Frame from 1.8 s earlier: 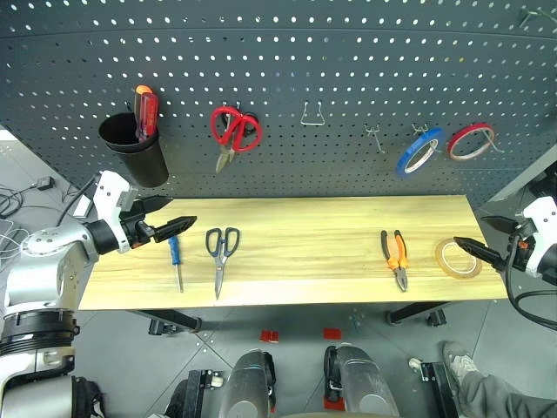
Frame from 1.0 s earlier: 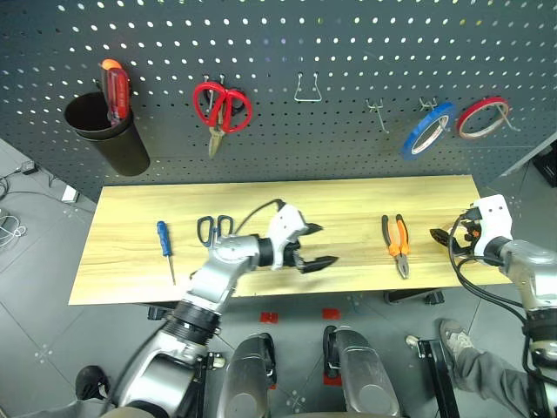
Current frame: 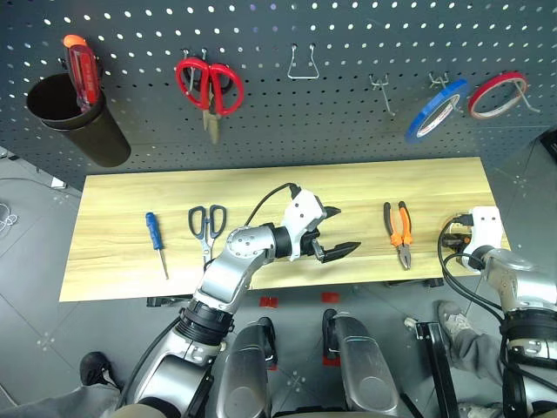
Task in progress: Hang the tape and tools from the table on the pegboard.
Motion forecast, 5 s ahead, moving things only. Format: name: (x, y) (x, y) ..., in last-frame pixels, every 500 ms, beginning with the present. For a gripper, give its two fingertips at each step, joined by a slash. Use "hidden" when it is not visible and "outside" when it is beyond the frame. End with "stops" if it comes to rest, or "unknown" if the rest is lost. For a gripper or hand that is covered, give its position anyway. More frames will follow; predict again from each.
yellow tape roll: (466, 232) (419, 147) (387, 117) (367, 105) (362, 100) (356, 97) (362, 98) (360, 96) hidden (370, 94) (372, 94)
orange and black pliers: (399, 233) (391, 229) (388, 227) (389, 228) (389, 227) (387, 226) (389, 226) (368, 174) (283, 42) (259, 13) (270, 20)
blue-handled scissors: (207, 237) (200, 242) (195, 244) (196, 243) (197, 242) (194, 243) (198, 241) (196, 242) (198, 240) stops
blue screwdriver: (157, 242) (148, 248) (143, 250) (145, 249) (145, 248) (144, 250) (146, 247) (145, 248) (146, 247) (148, 245) (150, 243)
left gripper: (341, 211)/(361, 243) (313, 163)/(345, 191) (306, 146)/(341, 173) (302, 149)/(337, 173) (299, 200)/(321, 228) (304, 224)/(320, 257) (302, 226)/(319, 258) (277, 179)/(309, 205) (254, 153)/(295, 172) (249, 135)/(296, 149) (243, 140)/(289, 153)
right gripper: (442, 239)/(458, 231) (388, 174)/(405, 166) (357, 143)/(372, 135) (339, 134)/(353, 122) (371, 205)/(396, 191) (386, 231)/(414, 225) (383, 234)/(401, 229) (356, 187)/(379, 175) (269, 66)/(301, 30) (231, 25)/(268, 0) (241, 38)/(281, 6)

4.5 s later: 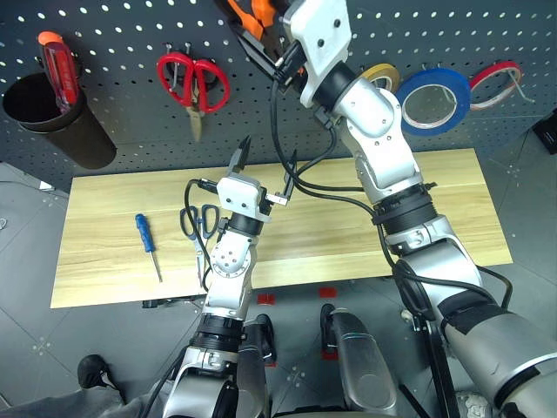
yellow tape roll: (370, 94) (372, 94) (374, 95) (376, 95) (379, 97) (392, 101) (401, 104) (396, 106) stops
orange and black pliers: (259, 13) (270, 20) (282, 28) (307, 36) (327, 40) (347, 45) (358, 47) (353, 50) stops
blue-handled scissors: (199, 239) (201, 238) (203, 237) (205, 237) (207, 236) (215, 231) (219, 228) (220, 231) (235, 205) (261, 158) (248, 109)
blue screwdriver: (148, 245) (150, 243) (152, 242) (153, 241) hidden (170, 228) (170, 228) (168, 230) (168, 232) (168, 232) hidden
left gripper: (249, 135)/(296, 149) (243, 140)/(289, 153) (238, 144)/(283, 157) (207, 169)/(253, 175) (169, 210)/(222, 214) (173, 237)/(222, 241) (195, 237)/(236, 238) (210, 238)/(236, 238) (226, 215)/(240, 216) (244, 170)/(254, 174) (229, 130)/(240, 134)
right gripper: (231, 25)/(268, 0) (241, 38)/(281, 6) (250, 51)/(295, 12) (294, 65)/(341, 24) (321, 183)/(348, 145) (306, 259)/(320, 223) (293, 259)/(307, 224) (296, 259)/(311, 224) (301, 243)/(317, 206) (304, 217)/(322, 176) (310, 177)/(330, 134)

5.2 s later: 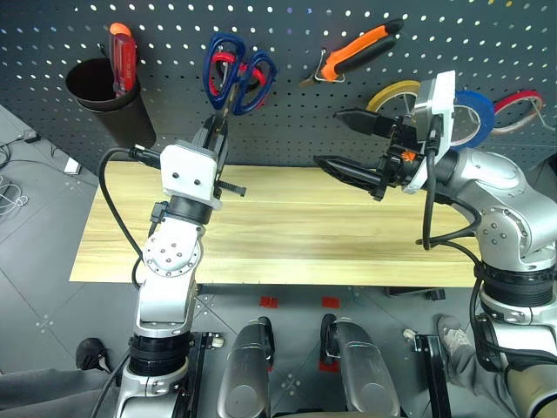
orange and black pliers: (353, 53) (353, 53) (357, 53) stops
blue-handled scissors: (233, 89) (237, 108) (239, 104) (245, 100) (251, 98) (247, 99) stops
blue screwdriver: hidden (170, 232) (171, 230) (173, 229) (177, 227) (173, 227) (170, 218) (155, 171) (139, 123) hidden hidden
left gripper: (215, 115)/(226, 118) (222, 133)/(231, 137) (188, 158)/(214, 160) (147, 189)/(192, 192) (128, 195)/(179, 200) (131, 211)/(175, 215) (153, 209)/(182, 210) (141, 164)/(164, 166) (130, 120)/(146, 121) (103, 29)/(116, 29) (79, 4)/(92, 4)
right gripper: (313, 158)/(334, 114) (312, 154)/(332, 111) (309, 163)/(329, 122) (306, 173)/(327, 136) (269, 225)/(287, 190) (278, 254)/(293, 221) (279, 249)/(295, 214) (269, 230)/(284, 190) (258, 211)/(274, 165) (250, 204)/(265, 156) (240, 165)/(262, 115)

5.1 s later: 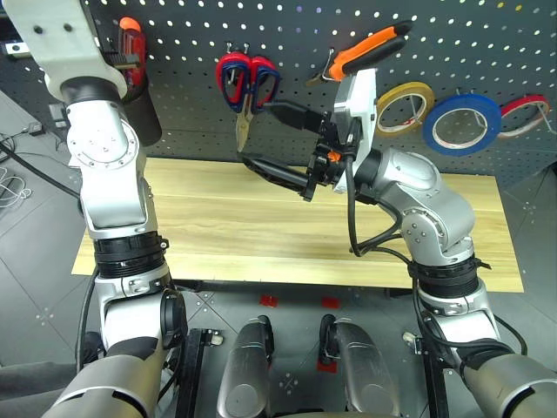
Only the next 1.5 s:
left gripper: (75, 4)/(88, 4) (85, 10)/(99, 8) (131, 59)/(174, 68) (207, 118)/(253, 137)
right gripper: (238, 155)/(262, 104) (241, 153)/(265, 103) (300, 175)/(326, 141) (358, 196)/(385, 178)

